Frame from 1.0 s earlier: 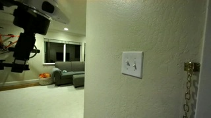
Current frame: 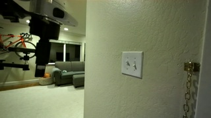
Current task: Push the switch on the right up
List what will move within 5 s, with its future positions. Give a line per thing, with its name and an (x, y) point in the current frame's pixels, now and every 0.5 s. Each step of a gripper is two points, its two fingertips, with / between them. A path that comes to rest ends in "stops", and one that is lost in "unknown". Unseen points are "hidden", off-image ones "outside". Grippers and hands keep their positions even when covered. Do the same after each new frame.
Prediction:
black robot gripper: (40, 76)/(42, 71) (68, 91)/(68, 80) (76, 95)/(76, 83) (84, 96)/(81, 84) (107, 90)/(98, 81) (123, 81)/(112, 75) (130, 76)/(121, 72) (137, 71)/(131, 69) (134, 70)/(132, 70) (129, 72)/(126, 71) (123, 74)/(120, 73)

